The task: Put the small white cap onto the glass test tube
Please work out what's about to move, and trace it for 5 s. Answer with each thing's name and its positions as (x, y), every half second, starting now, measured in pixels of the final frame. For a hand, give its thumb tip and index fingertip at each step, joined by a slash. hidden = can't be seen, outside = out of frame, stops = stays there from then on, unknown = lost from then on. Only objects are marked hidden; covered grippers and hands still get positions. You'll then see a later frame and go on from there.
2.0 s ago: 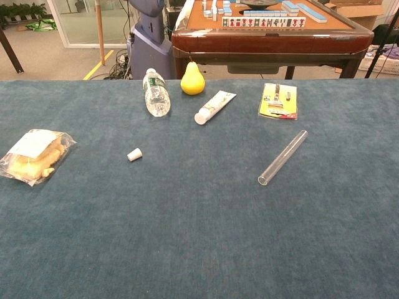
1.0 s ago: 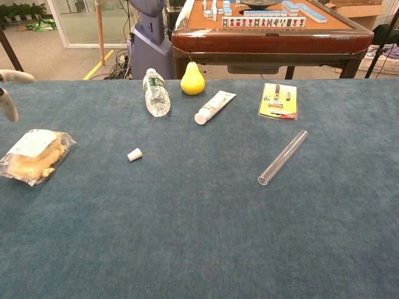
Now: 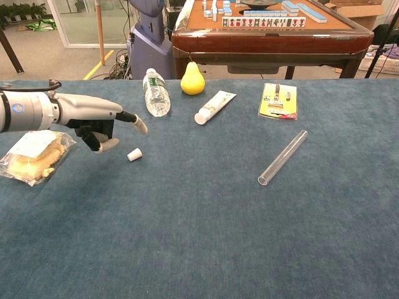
small white cap: (135, 154) (135, 154) (134, 156) (124, 158) (122, 158) (123, 158) (123, 159) (123, 159) (122, 159) (122, 156) (119, 147)
left robot hand: (118, 141)/(147, 132) (123, 152)/(150, 145) (118, 159)/(144, 153) (100, 157)/(129, 151) (101, 156)/(129, 147) (113, 155)/(136, 143) (118, 157)/(134, 146) (117, 161)/(128, 152) (119, 162)/(127, 154) (119, 159)/(127, 152) (117, 149)/(123, 143)

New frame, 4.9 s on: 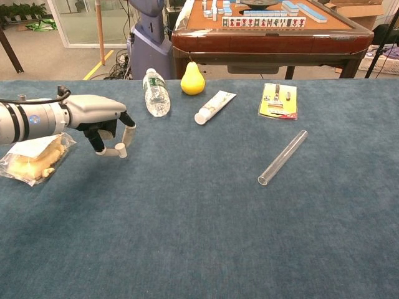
small white cap: (121, 150) (112, 133) (92, 129) (89, 130) (87, 130) (85, 130) (84, 130) (82, 115) (76, 63) (85, 41) (111, 39)
clear glass test tube: (283, 158) (283, 158) (283, 158) (283, 158) (283, 158) (285, 159) (287, 159) (276, 148) (229, 112) (193, 98) (170, 94)
left robot hand: (118, 153)/(125, 146) (110, 136)/(116, 129) (90, 131)/(97, 125) (87, 132)/(93, 126) (85, 133)/(91, 126) (83, 133)/(90, 126) (83, 133)/(88, 126) (80, 118)/(86, 112) (73, 66)/(79, 59) (83, 44)/(89, 35) (108, 41)/(115, 33)
right robot hand: outside (398, 113)/(372, 90) (335, 156)/(305, 132) (305, 162)/(287, 148) (293, 167)/(276, 155) (288, 169)/(274, 159) (287, 168)/(277, 161) (272, 156)/(266, 149) (227, 116)/(224, 108) (190, 99)/(190, 93) (165, 94)/(167, 88)

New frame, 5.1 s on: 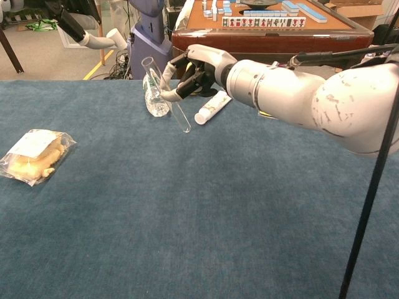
small white cap: (117, 39) (131, 41) (137, 44) (138, 48) (139, 54) (151, 60) (181, 67) (178, 96) (156, 126) (152, 151) (154, 158)
clear glass test tube: (166, 94) (162, 91) (160, 91) (160, 92) (160, 95) (172, 97) (195, 100) (207, 121) (197, 136) (196, 148) (197, 150)
left robot hand: (114, 42)/(120, 34) (128, 44)/(134, 35) (135, 47)/(140, 37) (135, 51)/(141, 42) (136, 56)/(142, 47) (132, 58)/(142, 43) (117, 55)/(140, 21) (108, 57)/(135, 20) (105, 62)/(131, 25) (103, 71)/(130, 35) (95, 78)/(120, 42)
right robot hand: (161, 93)/(163, 88) (156, 90)/(159, 85) (154, 89)/(157, 83) (153, 90)/(157, 84) (153, 91)/(156, 85) (163, 93)/(166, 86) (190, 99)/(190, 90) (198, 120)/(198, 114) (183, 139)/(183, 133) (181, 155)/(181, 148) (192, 152)/(188, 138)

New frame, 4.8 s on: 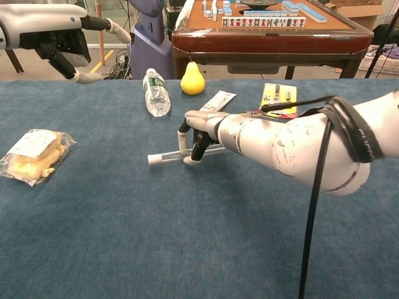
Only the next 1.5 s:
left robot hand: (103, 77)/(130, 42) (82, 78)/(107, 44) outside outside
right robot hand: (184, 160)/(183, 153) (205, 139)/(196, 116) (313, 126)/(306, 98) (398, 115)/(394, 84)

